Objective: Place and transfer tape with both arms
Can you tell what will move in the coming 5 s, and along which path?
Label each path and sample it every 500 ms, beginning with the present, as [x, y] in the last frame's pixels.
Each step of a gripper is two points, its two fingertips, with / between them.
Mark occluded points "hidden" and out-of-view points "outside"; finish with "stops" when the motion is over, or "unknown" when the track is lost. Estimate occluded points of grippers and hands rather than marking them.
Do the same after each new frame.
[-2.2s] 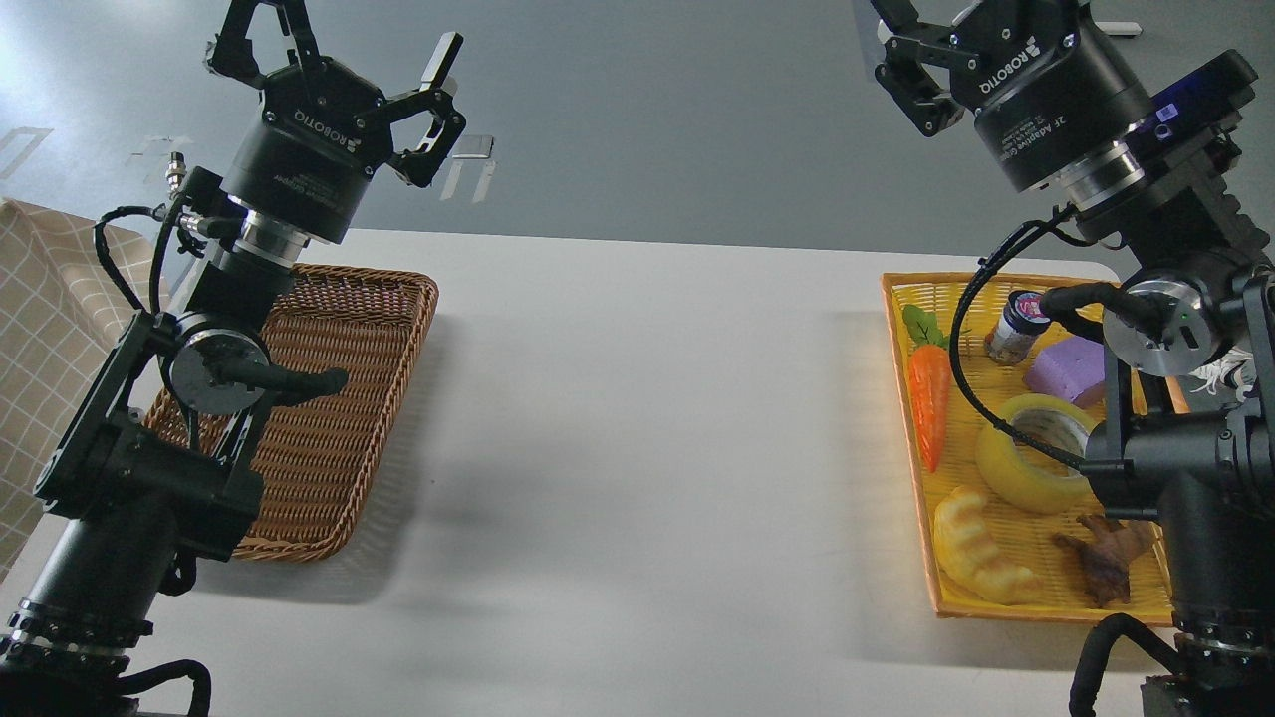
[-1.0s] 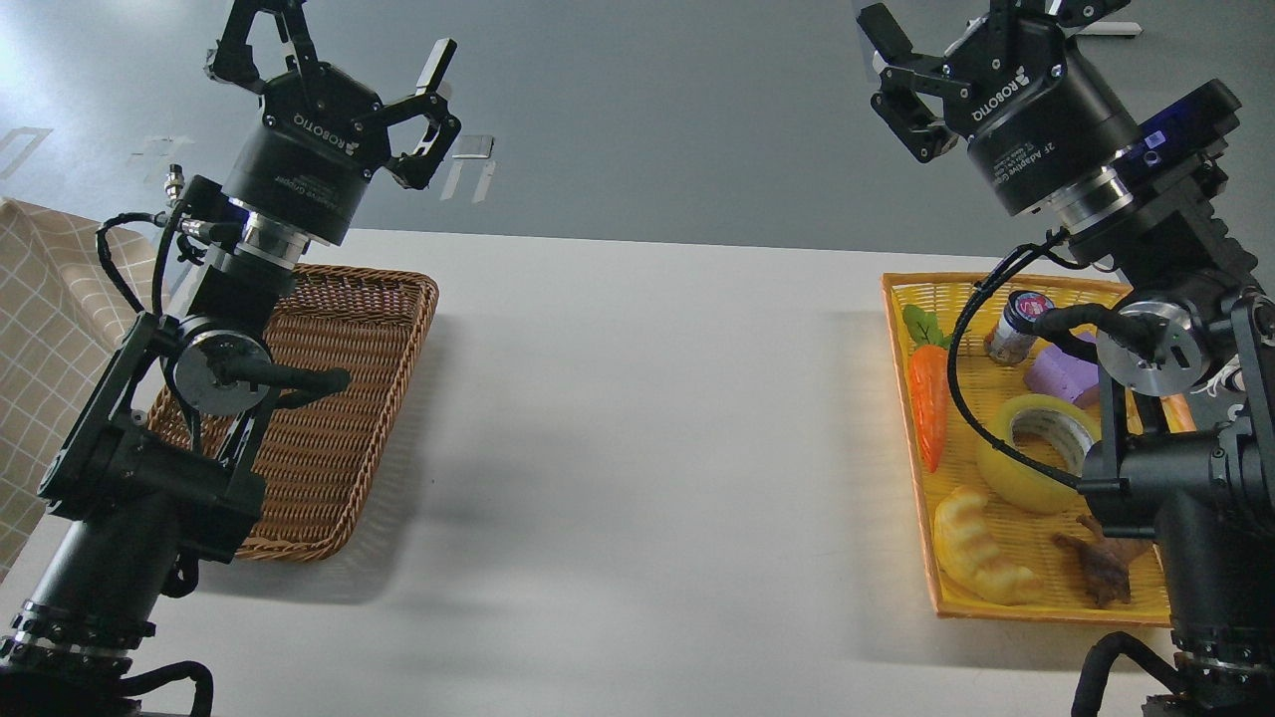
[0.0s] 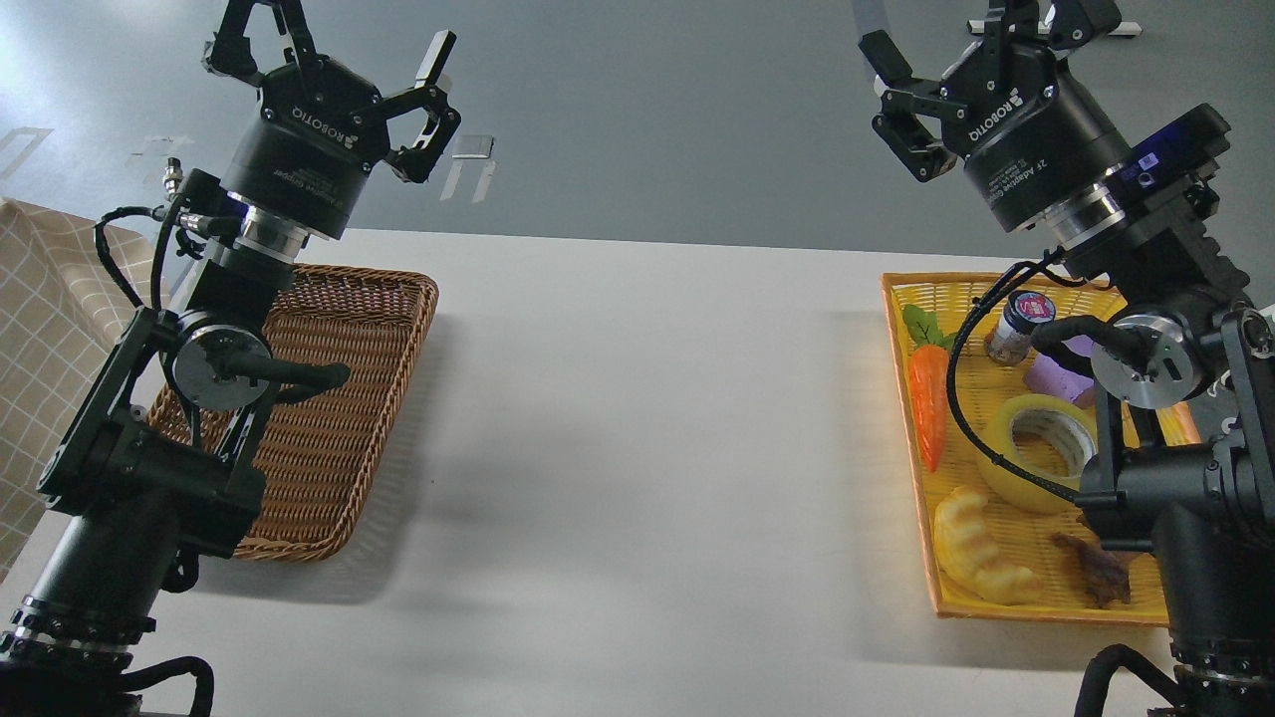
robot's left gripper: outside/[436, 27] outside/[436, 24] outside/[448, 29] outside/[464, 36] outside/[474, 31] outside/[474, 39] outside/[463, 39] outside/[467, 41] outside/[449, 37] outside/[443, 39] outside/[441, 50]
robot's right gripper: outside/[874, 27] outside/[874, 25] outside/[854, 33] outside/[827, 38] outside/[827, 44] outside/[829, 38] outside outside outside outside [1155, 227]/[1258, 232]

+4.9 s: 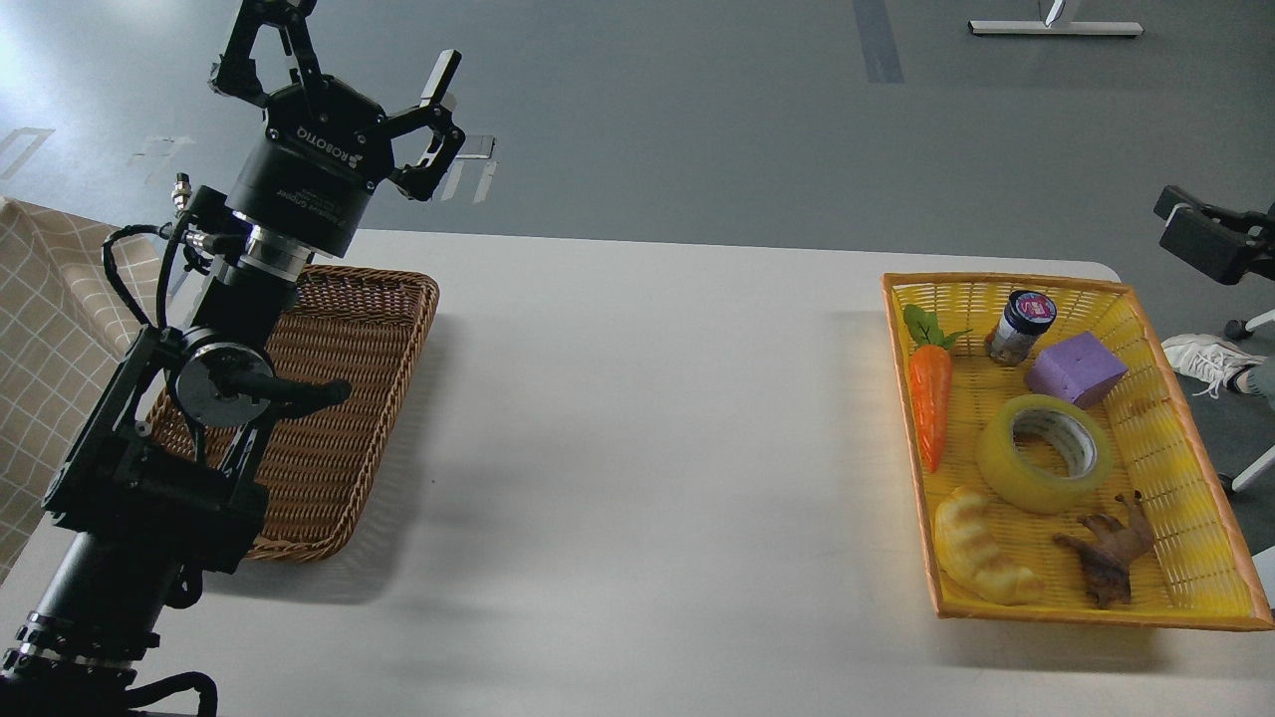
robot's left gripper: outside/[442, 47] outside/[441, 58] outside/[429, 55] outside/[427, 60] outside/[428, 62] outside/[427, 71] outside/[426, 74] outside/[426, 73] outside/[420, 72] outside/[409, 66] outside/[411, 67]
robot's right gripper: [1162, 197]/[1266, 201] [1129, 307]/[1222, 319] [1135, 360]/[1221, 375] [1099, 389]/[1183, 398] [1073, 414]/[1153, 428] [1067, 414]/[1146, 428] [1051, 413]/[1130, 426] [1029, 411]/[1104, 424] [1032, 418]/[1107, 430] [1027, 424]/[1096, 436] [1035, 435]/[1079, 443]

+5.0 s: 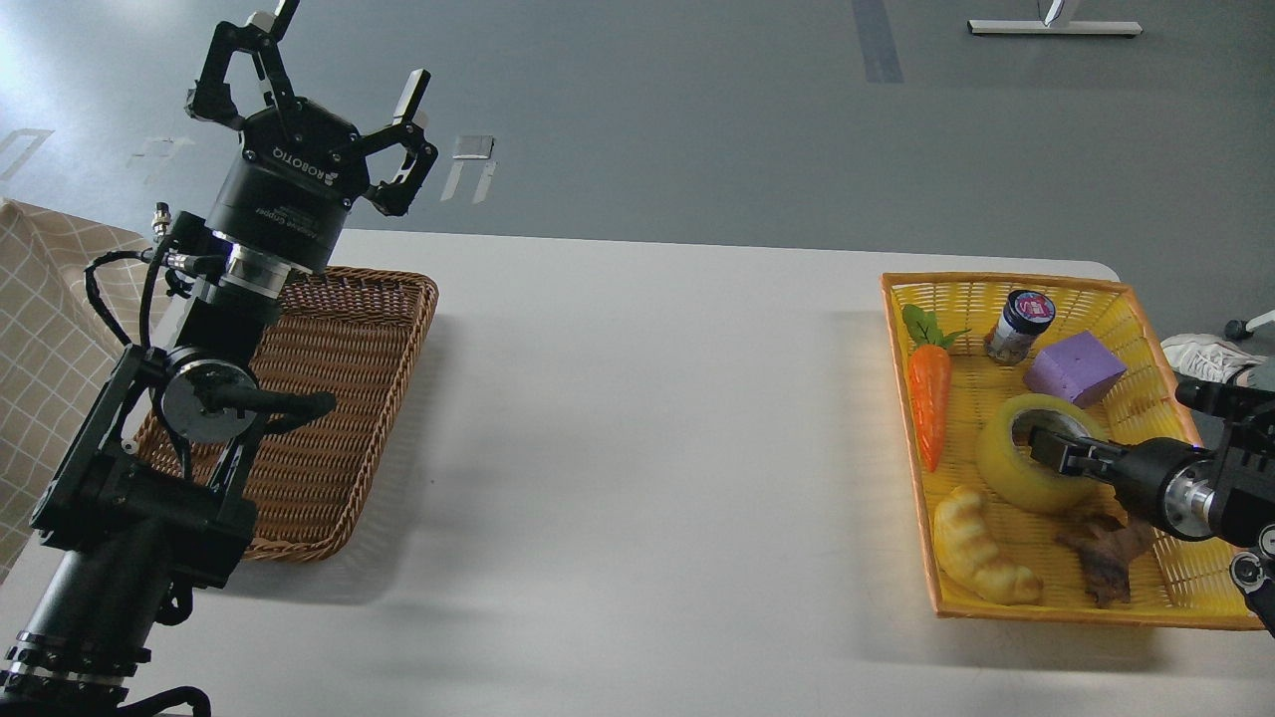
yellow tape roll: [1044, 452] [1039, 453] [1030, 454] [1031, 446] [1029, 384] [1022, 280] [842, 273] [709, 301] [667, 352] [682, 380] [688, 398]
robot's left gripper: outside/[411, 67] outside/[410, 67] [295, 2]/[411, 78] [297, 14]/[411, 89] [302, 19]/[415, 93] [304, 26]/[415, 100] [304, 36]/[415, 108] [299, 52]/[408, 123] [282, 66]/[392, 134] [282, 78]/[390, 145] [276, 81]/[385, 147]
robot's right gripper: [1035, 436]/[1079, 444] [1042, 441]/[1075, 446] [1043, 448]/[1064, 452] [1044, 447]/[1065, 450] [1059, 401]/[1081, 404] [1042, 274]/[1065, 275] [861, 264]/[880, 264] [719, 292]/[739, 290] [683, 339]/[703, 337] [697, 366]/[719, 364] [695, 386]/[735, 384]

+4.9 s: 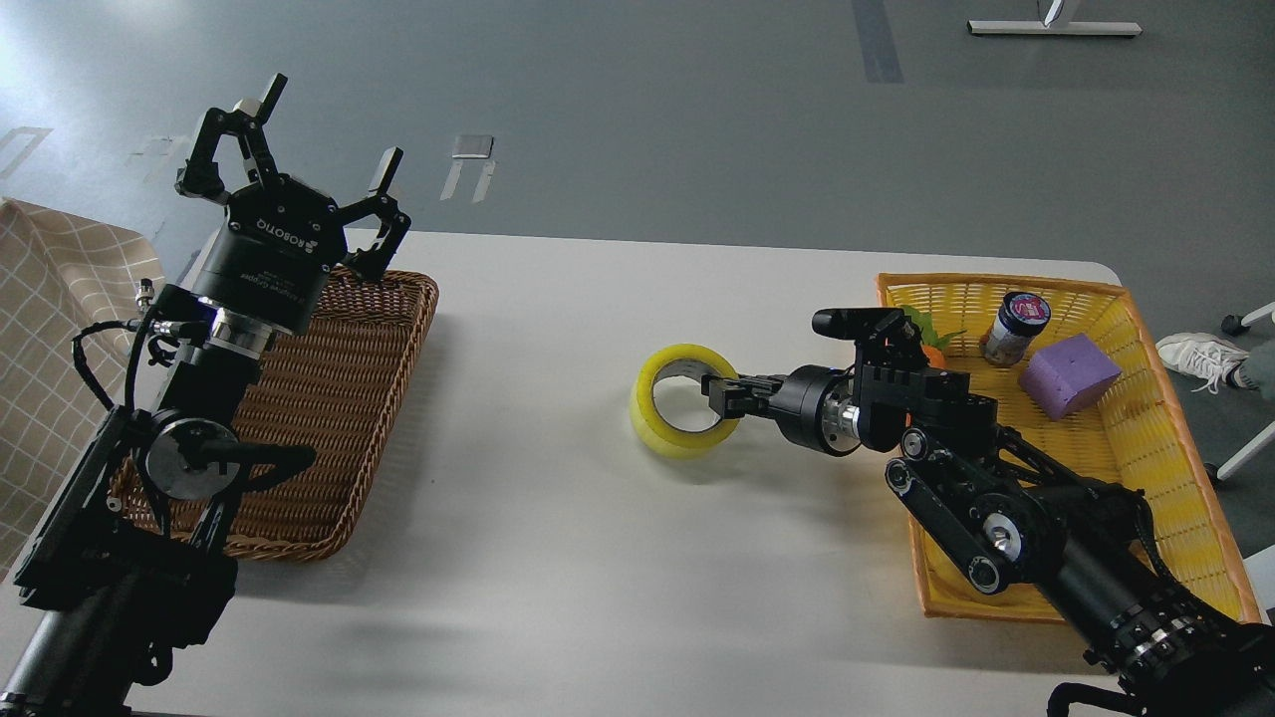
robot's left gripper: [276, 80]/[385, 146] [276, 83]/[384, 149] [278, 87]/[386, 152] [278, 86]/[386, 151] [279, 84]/[387, 150] [267, 73]/[377, 141] [262, 61]/[374, 130] [233, 46]/[350, 115] [222, 34]/[344, 102] [231, 29]/[354, 97] [321, 24]/[428, 102]
robot's right gripper: [696, 386]/[731, 384] [690, 390]/[748, 390] [693, 328]/[753, 335] [683, 196]/[733, 225] [799, 18]/[811, 79] outside outside outside outside outside/[1094, 40] outside/[1077, 64]

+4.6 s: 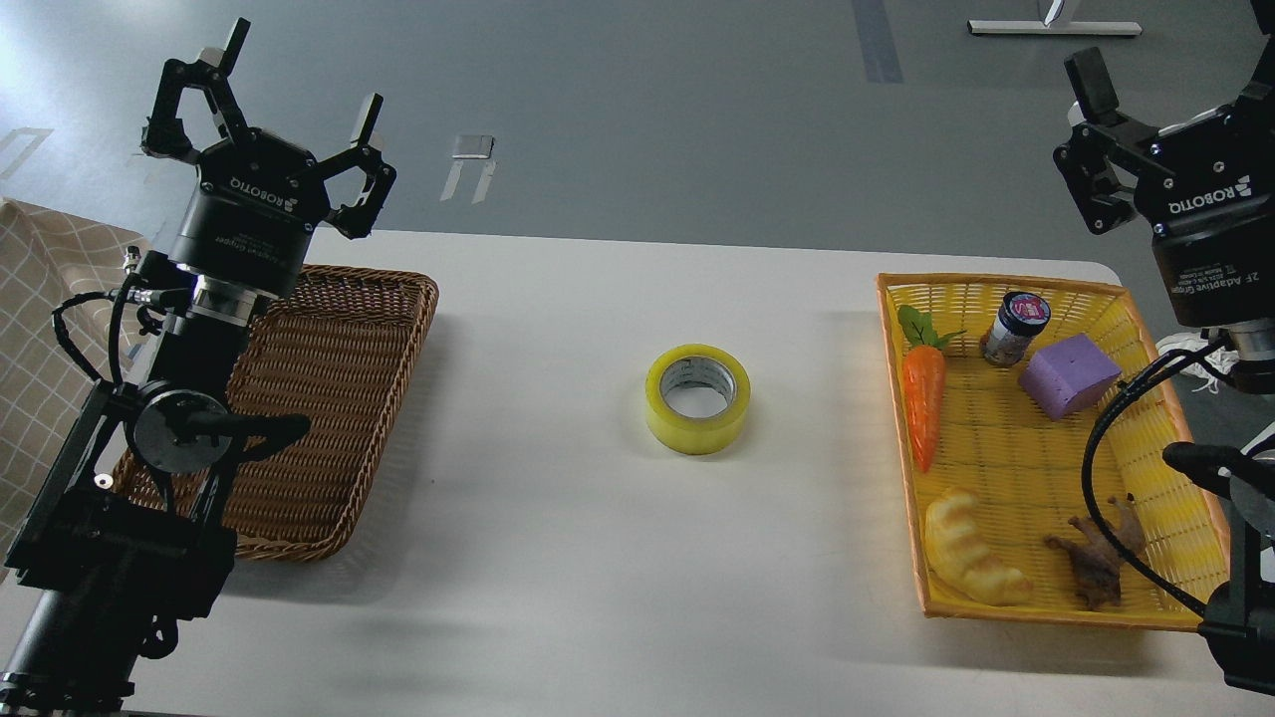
robot's left gripper: [240, 23]/[364, 91] [326, 14]/[436, 90] [322, 4]/[431, 81] [353, 20]/[456, 95] [405, 30]/[494, 110] [485, 53]/[512, 126] [618, 133]/[587, 182] [637, 243]/[574, 258] [667, 323]/[596, 324] [714, 336]/[639, 318] [731, 326]/[655, 305]
robot's right gripper: outside/[1090, 46] outside/[1078, 67] outside/[1094, 53] outside/[1071, 69] outside/[1069, 71] outside/[1071, 61] outside/[1076, 42] outside/[1080, 9] outside/[1052, 11] stops

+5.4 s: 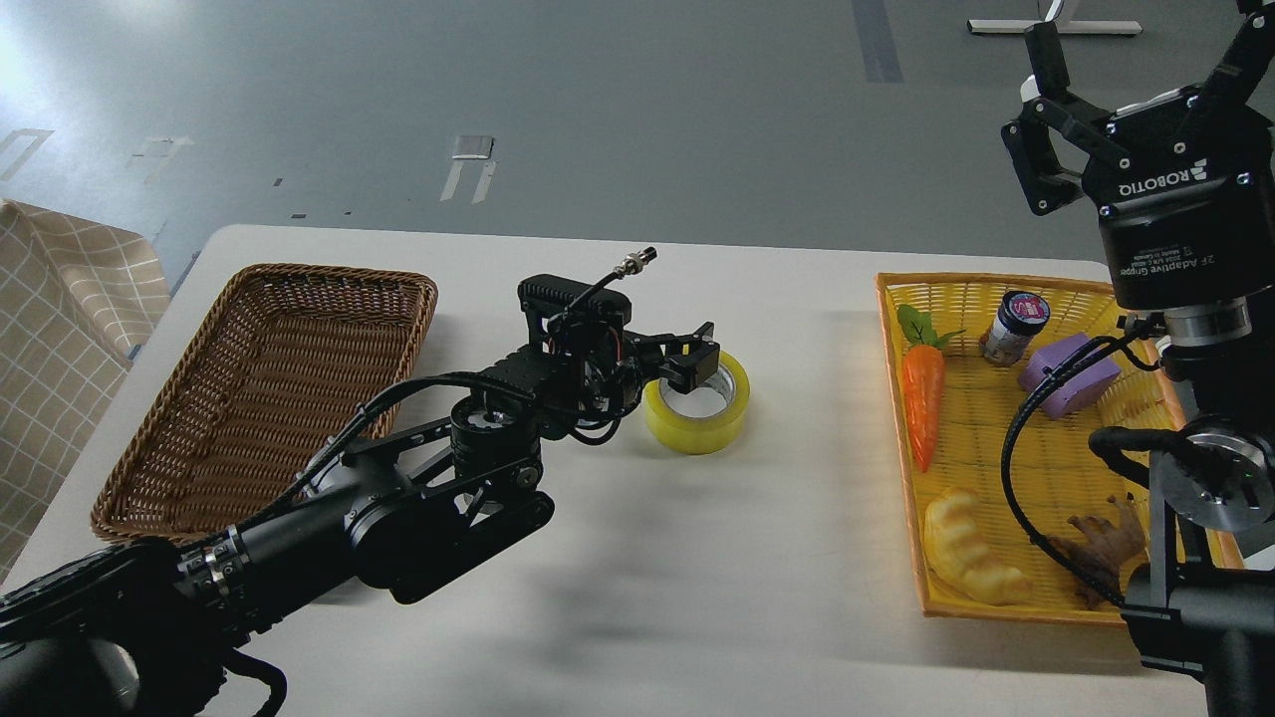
yellow tape roll: [697, 398] [697, 398] [697, 398] [697, 398] [697, 398] [697, 398] [696, 398] [692, 401] [699, 391] [670, 305] [562, 161]
robot's left gripper: [712, 329]/[637, 310] [689, 339]/[614, 324] [702, 359]/[628, 349] [698, 364]/[625, 354] [694, 374]/[622, 362] [697, 384]/[628, 368] [677, 382]/[634, 371] [664, 383]/[648, 379] [667, 384]/[667, 384] [677, 277]/[677, 277] [472, 142]/[472, 142]
robot's right gripper: outside/[1052, 17] outside/[1049, 21] outside/[1049, 28] outside/[1048, 32] outside/[1046, 41] outside/[1046, 50] outside/[1045, 60] outside/[1043, 72] [1206, 4]/[1039, 84] outside/[1044, 72] outside/[1059, 77]

